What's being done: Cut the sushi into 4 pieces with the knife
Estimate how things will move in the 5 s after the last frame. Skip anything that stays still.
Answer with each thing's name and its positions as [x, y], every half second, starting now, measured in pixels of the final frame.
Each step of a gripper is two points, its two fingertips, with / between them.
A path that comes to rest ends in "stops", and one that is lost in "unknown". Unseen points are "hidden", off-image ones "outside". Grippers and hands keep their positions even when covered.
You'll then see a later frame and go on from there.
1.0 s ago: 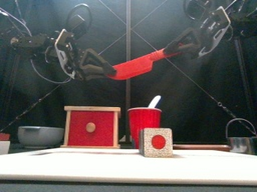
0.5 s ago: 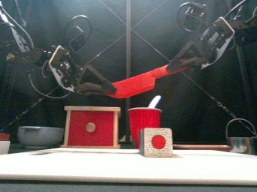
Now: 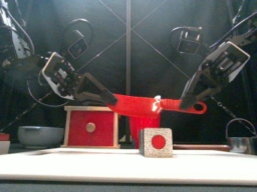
red plastic knife: [152, 106] [158, 113] [159, 118] [159, 118] [160, 126] [161, 138] [159, 132] [158, 115] [161, 116] [163, 121] [164, 138]
left gripper: [117, 102]/[115, 101] [121, 112]/[119, 111] [122, 118]/[120, 117] [122, 118]/[120, 117] [122, 126]/[120, 125] [122, 140]/[120, 138] [122, 132]/[120, 131] [123, 112]/[121, 111] [123, 118]/[121, 116] [123, 122]/[121, 120] [122, 142]/[120, 140]
right gripper: [181, 108]/[180, 105] [188, 114]/[186, 111] [188, 117]/[186, 114] [190, 119]/[188, 116] [191, 126]/[189, 123] [191, 138]/[188, 134] [188, 136]/[186, 132] [187, 122]/[185, 119] [191, 117]/[189, 114] [194, 122]/[192, 119] [198, 137]/[194, 134]

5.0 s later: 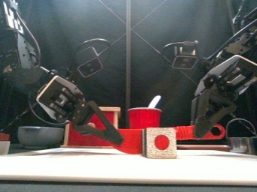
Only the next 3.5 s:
red plastic knife: [164, 138] [166, 140] [164, 140] [164, 120] [166, 115] [167, 125] [169, 135] [169, 140]
left gripper: [122, 142]/[120, 140] [125, 143]/[122, 141] [126, 144]/[123, 142] [125, 122]/[123, 120] [125, 121]/[123, 119] [127, 130]/[124, 128] [128, 139]/[125, 137] [128, 144]/[125, 142]
right gripper: [198, 137]/[194, 134] [200, 144]/[196, 139] [195, 144]/[192, 140] [194, 124]/[191, 121] [198, 115]/[195, 112] [200, 127]/[196, 123] [201, 139]/[197, 135] [202, 145]/[198, 142]

